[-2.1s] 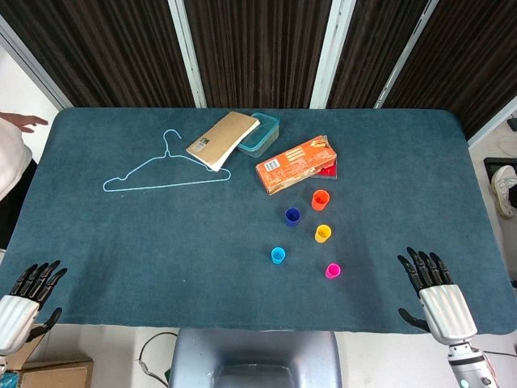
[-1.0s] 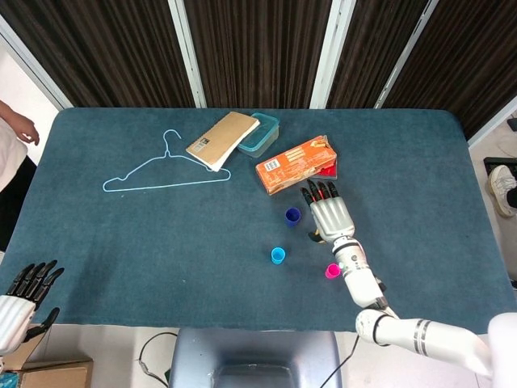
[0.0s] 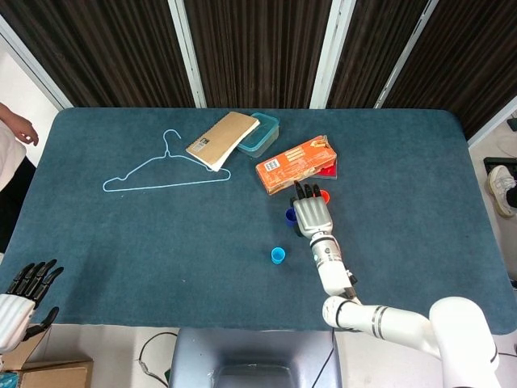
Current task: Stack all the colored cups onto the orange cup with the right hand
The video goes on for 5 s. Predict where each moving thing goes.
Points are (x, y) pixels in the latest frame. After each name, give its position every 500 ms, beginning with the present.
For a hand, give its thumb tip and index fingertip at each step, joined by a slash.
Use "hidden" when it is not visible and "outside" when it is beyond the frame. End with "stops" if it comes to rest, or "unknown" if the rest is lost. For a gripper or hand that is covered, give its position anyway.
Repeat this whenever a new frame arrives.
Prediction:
dark blue cup: (292, 217) (301, 204) (319, 190) (319, 196) stops
yellow cup: hidden (322, 234) (322, 234) (322, 234) (322, 234) (322, 233) (322, 217) (323, 193) (320, 195) stops
right robot hand: (295, 225)/(291, 204) (304, 212)/(303, 192) (321, 197)/(322, 177) (321, 212)/(317, 184) (326, 233)/(317, 200) (329, 241)/(322, 218) (324, 224)/(321, 205) (324, 201)/(323, 182) (313, 216)/(308, 191) (294, 248)/(281, 214) (284, 265)/(272, 244)

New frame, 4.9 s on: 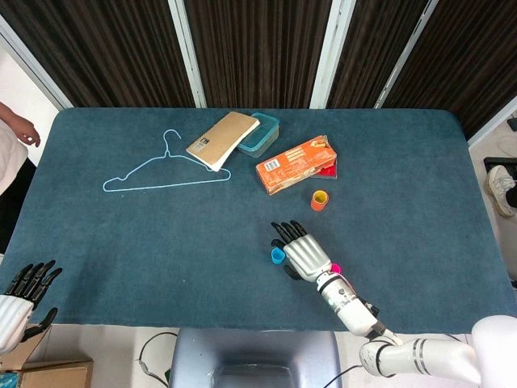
light blue cup: (278, 255) (277, 255) (307, 196) (320, 191) (320, 197) stops
pink cup: (333, 271) (333, 271) (333, 271) (333, 271) (333, 271) hidden (333, 271) (332, 266) (326, 240) (326, 191) (323, 196)
right robot hand: (285, 266)/(272, 244) (279, 263)/(271, 244) (305, 205)/(305, 187) (317, 198)/(318, 179) (315, 206)/(313, 170) (315, 267)/(301, 235) (333, 279)/(321, 255) (332, 273)/(326, 256) (326, 248)/(322, 230) (325, 198)/(325, 181) (322, 202)/(322, 186)

